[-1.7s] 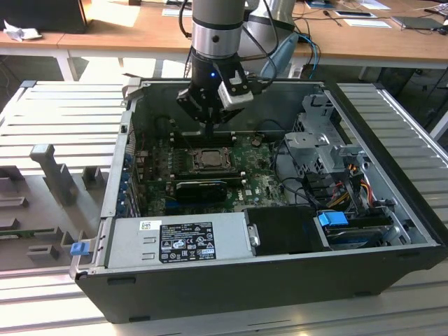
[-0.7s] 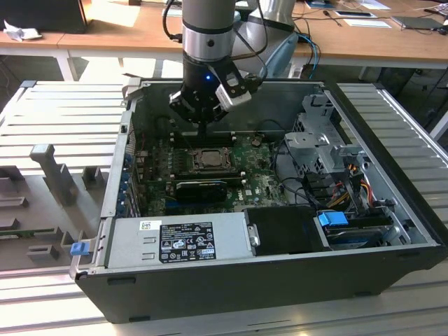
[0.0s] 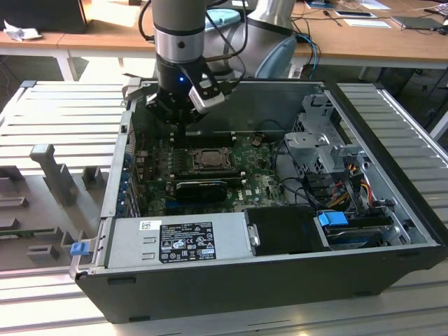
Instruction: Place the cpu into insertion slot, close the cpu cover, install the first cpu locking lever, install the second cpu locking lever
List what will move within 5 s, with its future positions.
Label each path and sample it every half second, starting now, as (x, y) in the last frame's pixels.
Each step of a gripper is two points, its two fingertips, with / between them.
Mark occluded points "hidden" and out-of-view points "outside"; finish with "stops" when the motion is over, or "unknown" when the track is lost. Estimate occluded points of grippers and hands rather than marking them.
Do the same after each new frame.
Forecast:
metal cpu locking lever: (185, 139) (185, 139) (185, 139) (185, 138) (185, 138) (186, 138) (188, 136) (192, 136) (199, 138) (208, 142) (208, 142)
gripper: (183, 138)/(183, 138) (174, 139)/(174, 139) (172, 138)/(172, 139) (172, 135)/(172, 135) (173, 133)/(173, 133) (177, 133)/(177, 133) (182, 133)/(181, 133) (188, 133)/(188, 133) (195, 133)/(194, 133) (198, 132)/(198, 132) (199, 134)/(199, 134)

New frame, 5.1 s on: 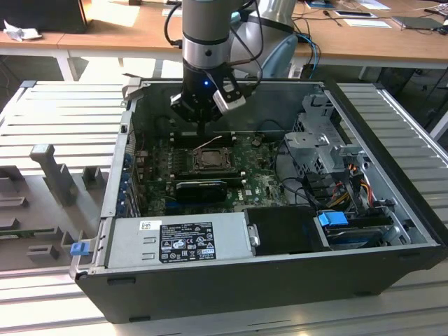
gripper: (201, 134)/(201, 134) (204, 137)/(203, 137) (205, 140)/(205, 140) (209, 141)/(209, 141) (212, 142)/(212, 142) (214, 142)/(213, 142) (216, 143)/(216, 143) (217, 144)/(216, 144) stops

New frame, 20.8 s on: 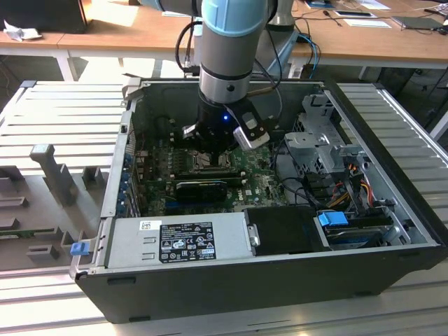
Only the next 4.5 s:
gripper: (215, 163)/(215, 163) (204, 166)/(204, 166) (203, 171)/(203, 171) (199, 171)/(198, 171) (196, 171)/(196, 171) (195, 171)/(195, 171) (194, 171)/(193, 171) (193, 171)/(193, 171) (192, 168)/(192, 168) (192, 164)/(192, 164)

